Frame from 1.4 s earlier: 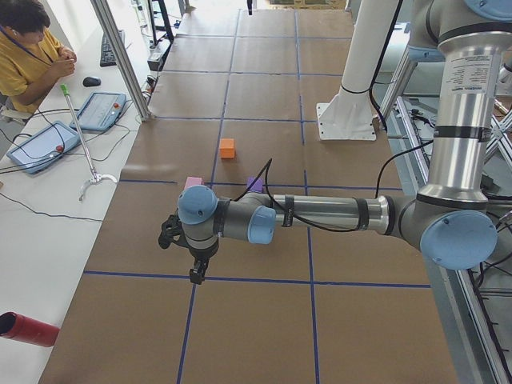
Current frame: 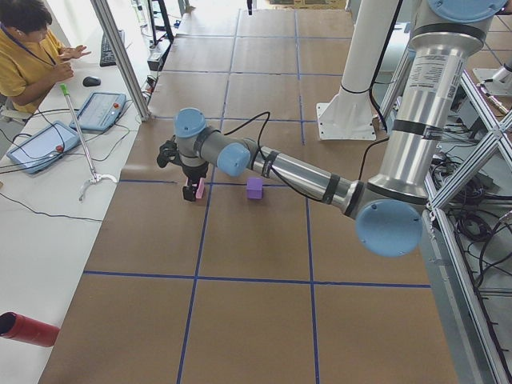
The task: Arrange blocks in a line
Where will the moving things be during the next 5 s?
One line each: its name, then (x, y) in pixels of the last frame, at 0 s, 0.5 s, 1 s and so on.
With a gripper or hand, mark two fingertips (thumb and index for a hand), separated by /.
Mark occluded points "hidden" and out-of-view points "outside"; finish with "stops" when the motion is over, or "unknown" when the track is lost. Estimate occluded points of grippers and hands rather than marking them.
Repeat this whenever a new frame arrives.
orange block: (227, 148) (227, 148) (227, 148) (227, 148) (226, 152) (225, 161) (223, 170) (224, 184) stops
black robot gripper: (189, 201)/(193, 193) (211, 163)/(213, 156) (221, 151)/(223, 144) (225, 153)/(226, 146) (225, 159)/(226, 151) (223, 167)/(225, 159) (222, 177)/(223, 169) (222, 191)/(224, 182) (220, 192)/(222, 183) (206, 229)/(209, 220) (190, 272)/(195, 263)
human hand on the left: (67, 62)/(72, 66) (63, 64)/(68, 68) (59, 70)/(63, 74) (54, 79)/(58, 83) (52, 84)/(55, 88) (52, 86)/(55, 91) stops
human hand on the right: (69, 53)/(86, 47) (68, 54)/(82, 55) (66, 55)/(78, 58) (63, 56)/(73, 58) (59, 48)/(66, 48) (53, 31)/(57, 26) (48, 14)/(49, 6) (48, 15)/(50, 6) (49, 16)/(51, 7) (48, 15)/(50, 5) (48, 13)/(48, 3)

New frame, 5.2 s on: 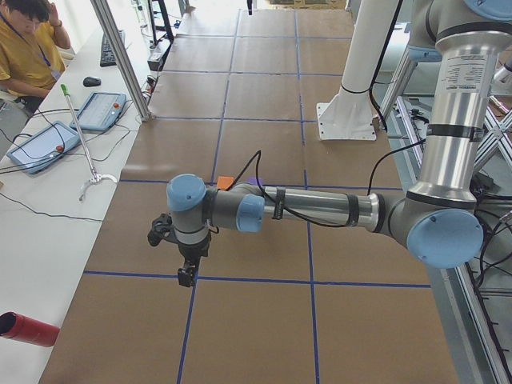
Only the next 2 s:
black robot gripper: (186, 286)/(190, 276) (190, 287)/(194, 277) (194, 288)/(198, 278) (198, 289)/(202, 279) (198, 289)/(202, 279)
human hand on the right: (48, 13)/(48, 2) (45, 15)/(44, 6) (42, 17)/(40, 10) (39, 19)/(36, 14) (38, 21)/(35, 15)

